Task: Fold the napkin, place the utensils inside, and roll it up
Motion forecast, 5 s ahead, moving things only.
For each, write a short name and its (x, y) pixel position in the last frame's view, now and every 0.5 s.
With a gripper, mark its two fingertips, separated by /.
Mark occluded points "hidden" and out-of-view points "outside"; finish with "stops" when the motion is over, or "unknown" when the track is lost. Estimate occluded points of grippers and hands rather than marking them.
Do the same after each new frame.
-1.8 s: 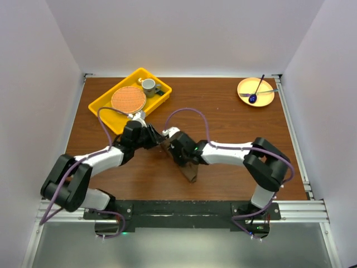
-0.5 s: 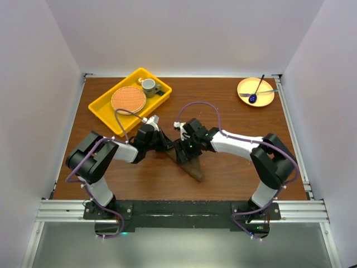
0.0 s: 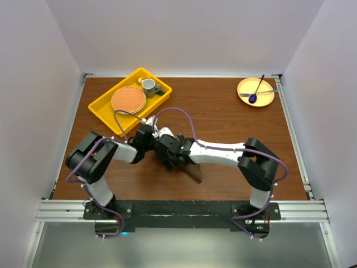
brown cloth napkin: (185, 160) (182, 161) (179, 158) (178, 159) (179, 160) (179, 160) (182, 157) (180, 158) (174, 160) (167, 160) (170, 162)
robot's left gripper: (174, 145)/(174, 145) (170, 146)/(170, 146) (161, 133)/(163, 132) (166, 145)/(166, 145) (170, 148)/(170, 148) (173, 146)/(173, 146) (173, 145)/(173, 145) (172, 146)/(172, 146) (165, 148)/(167, 147) (152, 139)/(158, 137) (159, 147)/(165, 145)
robot's right gripper: (171, 163)/(185, 151) (176, 160)/(177, 159) (173, 158)/(174, 157) (172, 160)/(173, 160) (174, 159)/(175, 159) (174, 162)/(183, 159) (187, 168)/(197, 164) (169, 160)/(181, 150) (171, 161)/(174, 158) (165, 162)/(167, 162) (167, 163)/(169, 163)

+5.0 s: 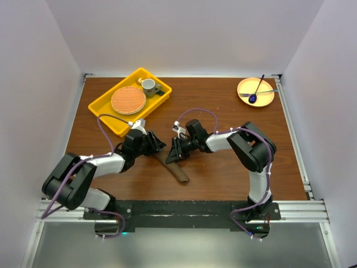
brown cloth napkin: (170, 162) (170, 162) (170, 161) (170, 162) (170, 160) (173, 158) (177, 159) (178, 159) (179, 156) stops
robot's left gripper: (159, 147)/(165, 144) (161, 146)/(166, 144) (161, 146)/(165, 144) (162, 146)/(167, 144) (161, 147)/(166, 144) (153, 131)/(160, 129) (167, 142)/(173, 140) (170, 143)/(175, 141) (170, 141)/(176, 139) stops
robot's right gripper: (167, 163)/(169, 163) (170, 165)/(178, 163) (178, 169)/(185, 167) (163, 160)/(175, 150) (169, 163)/(173, 160) (171, 160)/(173, 159) (173, 160)/(174, 160) (175, 158)/(177, 158) (185, 166)/(191, 165) (178, 162)/(189, 156) (168, 163)/(178, 152)

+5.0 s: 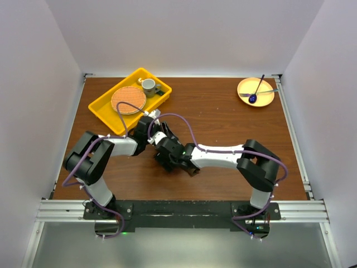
brown cloth napkin: (179, 156) (178, 154) (177, 152) (174, 153) (176, 157) (176, 160) (175, 161) (174, 161) stops
robot's left gripper: (172, 141)/(177, 139) (172, 141)/(177, 139) (171, 141)/(177, 139) (158, 127)/(166, 124) (166, 135)/(172, 133) (170, 144)/(175, 142) (170, 144)/(175, 142) (168, 144)/(174, 142) (168, 132)/(174, 131) (145, 130)/(154, 128) (143, 136)/(152, 134)
robot's right gripper: (168, 163)/(178, 152) (172, 159)/(181, 150) (178, 153)/(181, 150) (172, 156)/(176, 154) (173, 160)/(176, 160) (173, 160)/(176, 161) (181, 166)/(188, 165) (180, 165)/(188, 163) (179, 167)/(190, 163) (170, 160)/(183, 152) (167, 163)/(178, 154)

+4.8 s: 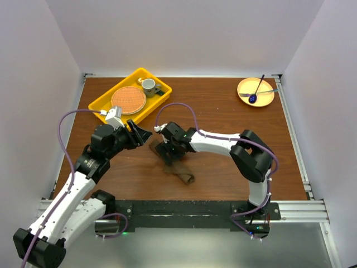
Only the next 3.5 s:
brown cloth napkin: (172, 162) (173, 160) (181, 157) (216, 144) (246, 134) (247, 125) stops
robot's left gripper: (143, 135)/(151, 133) (144, 138)/(152, 136) (148, 143)/(156, 141) (152, 145)/(159, 143) (154, 145)/(161, 144) (156, 146)/(162, 144) (156, 145)/(163, 144) (164, 151)/(173, 153)
robot's right gripper: (167, 163)/(179, 154) (169, 160)/(174, 156) (175, 154)/(179, 154) (216, 138)/(218, 141) (246, 127)/(247, 131) (249, 118)/(250, 125) (250, 120)/(256, 130) (230, 134)/(244, 139)

